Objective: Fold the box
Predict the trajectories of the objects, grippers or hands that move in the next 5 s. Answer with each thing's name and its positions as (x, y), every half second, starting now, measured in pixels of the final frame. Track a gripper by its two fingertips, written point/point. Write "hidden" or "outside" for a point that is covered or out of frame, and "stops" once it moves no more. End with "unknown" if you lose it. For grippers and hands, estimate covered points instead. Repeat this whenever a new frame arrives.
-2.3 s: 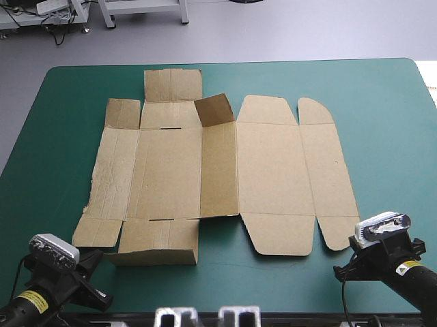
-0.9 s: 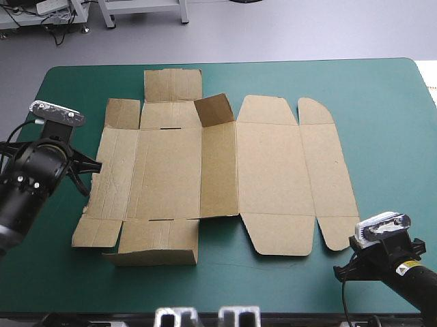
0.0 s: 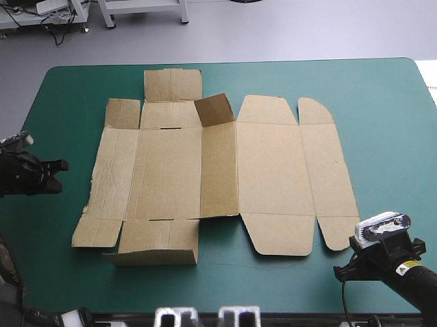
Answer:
brown cardboard box: (216, 173) (216, 173) (216, 173) (217, 171) (218, 167) (226, 169) (261, 191) (275, 199) (261, 202) (246, 204) (234, 206)
left gripper: (62, 186)/(61, 190) (80, 189)/(66, 197) (104, 186)/(88, 197) (119, 182)/(109, 191) (124, 173)/(118, 179) (132, 161)/(129, 166) (162, 141)/(159, 144) (207, 122)/(206, 126) (203, 125)/(202, 129) (198, 128)/(198, 132) (194, 130)/(194, 135)
right gripper: (355, 245)/(359, 243) (355, 245)/(359, 243) (355, 245)/(359, 243) (355, 245)/(359, 243) (355, 245)/(359, 243) (355, 245)/(359, 243) (355, 245)/(359, 243) (356, 238)/(360, 235) (358, 204)/(361, 201) (360, 170)/(363, 166) (354, 124)/(356, 119)

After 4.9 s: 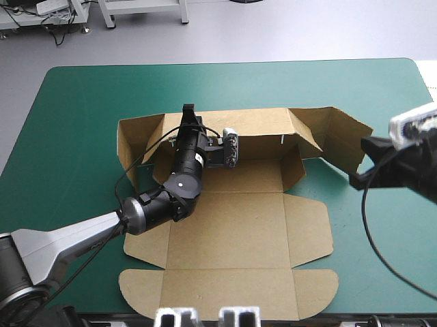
right gripper: (361, 144)/(364, 140) (329, 90)/(331, 86) (311, 103)/(312, 100) (310, 119)/(312, 116) (302, 141)/(303, 138) (294, 163)/(295, 159) (291, 171)/(292, 167) (286, 167)/(289, 163) (279, 158)/(285, 154) (276, 151)/(283, 148) (278, 150)/(283, 147)

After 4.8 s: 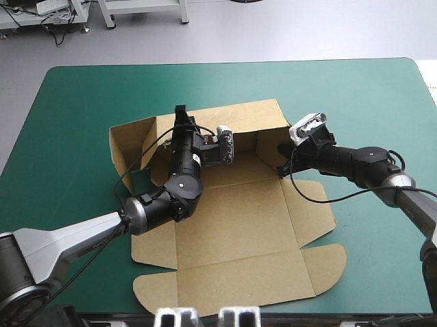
brown cardboard box: (227, 205) (224, 203) (229, 206) (235, 210) (238, 216) (240, 218) (242, 215) stops
left gripper: (188, 126)/(189, 140) (192, 123)/(193, 145) (189, 112)/(191, 132) (186, 100)/(189, 119) (124, 95)/(133, 105) (78, 104)/(87, 107) (80, 119)/(85, 121) (82, 124)/(86, 126) (77, 135)/(81, 137) (73, 147)/(77, 149) (78, 139)/(82, 141)
right gripper: (278, 150)/(283, 147) (278, 150)/(283, 147) (279, 149)/(285, 146) (281, 148)/(286, 145) (282, 153)/(287, 151) (280, 152)/(285, 150) (275, 141)/(282, 140) (276, 124)/(287, 122) (276, 112)/(293, 110) (277, 124)/(294, 121) (278, 136)/(288, 133)

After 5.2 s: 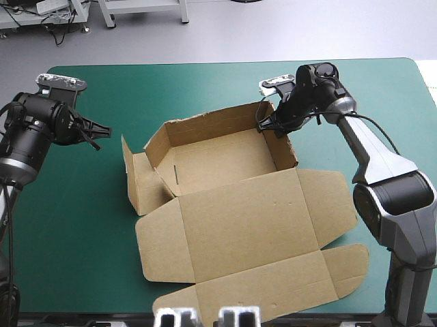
brown cardboard box: (243, 214) (268, 174) (281, 141) (272, 131) (262, 120) (265, 121) (268, 124) (267, 126) (265, 127) (263, 122) (254, 116)
left gripper: (79, 133)/(83, 135) (82, 114)/(84, 117) (101, 99)/(102, 103) (126, 93)/(126, 97) (143, 87)/(143, 91) (167, 83)/(168, 87) (176, 83)/(177, 87) (180, 83)/(181, 87) (181, 82)/(181, 86) (180, 83)/(180, 88) (177, 88)/(178, 95)
right gripper: (278, 137)/(284, 135) (309, 94)/(316, 92) (342, 60)/(349, 58) (355, 47)/(363, 45) (339, 37)/(348, 35) (327, 35)/(335, 33) (324, 36)/(332, 34) (322, 38)/(331, 36) (320, 41)/(328, 39) (317, 38)/(326, 36) (311, 39)/(319, 37)

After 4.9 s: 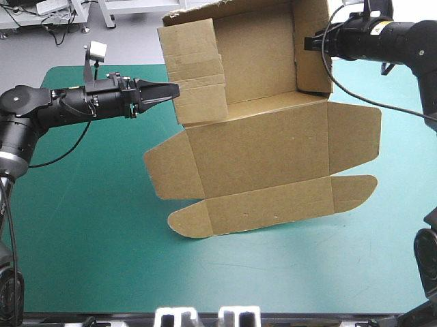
brown cardboard box: (258, 115) (245, 119) (247, 121) (250, 122) (250, 124) (261, 127) (266, 122) (268, 119) (260, 122) stops
left gripper: (178, 87)/(179, 93) (176, 91)/(176, 97) (169, 91)/(170, 97) (167, 89)/(167, 95) (153, 77)/(154, 85) (122, 53)/(124, 68) (117, 71)/(121, 87) (116, 85)/(121, 103) (128, 84)/(131, 99) (146, 83)/(147, 92) (162, 86)/(163, 92)
right gripper: (315, 37)/(323, 35) (301, 41)/(310, 39) (304, 44)/(312, 42) (307, 46)/(315, 44) (310, 46)/(318, 44) (321, 47)/(329, 45) (340, 43)/(348, 41) (353, 39)/(361, 37) (335, 38)/(344, 36) (316, 38)/(324, 36) (313, 38)/(321, 36)

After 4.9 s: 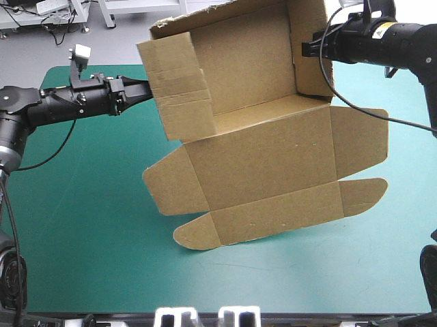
brown cardboard box: (257, 121) (260, 121) (259, 121) (257, 121) (253, 121) (248, 121) (235, 124) (231, 130) (232, 152) (230, 181) (228, 211)
left gripper: (159, 85)/(160, 92) (172, 88)/(172, 94) (173, 87)/(173, 93) (172, 87)/(173, 93) (170, 91)/(170, 98) (167, 96)/(168, 103) (159, 88)/(161, 95) (158, 79)/(155, 86) (162, 92)/(157, 98) (167, 116)/(160, 120) (171, 140)/(164, 141)
right gripper: (313, 38)/(322, 36) (312, 39)/(320, 37) (310, 39)/(318, 37) (309, 39)/(317, 37) (306, 38)/(314, 36) (303, 38)/(311, 35) (293, 43)/(301, 41) (290, 53)/(298, 51) (287, 76)/(295, 74) (282, 106)/(289, 104) (277, 136)/(283, 134)

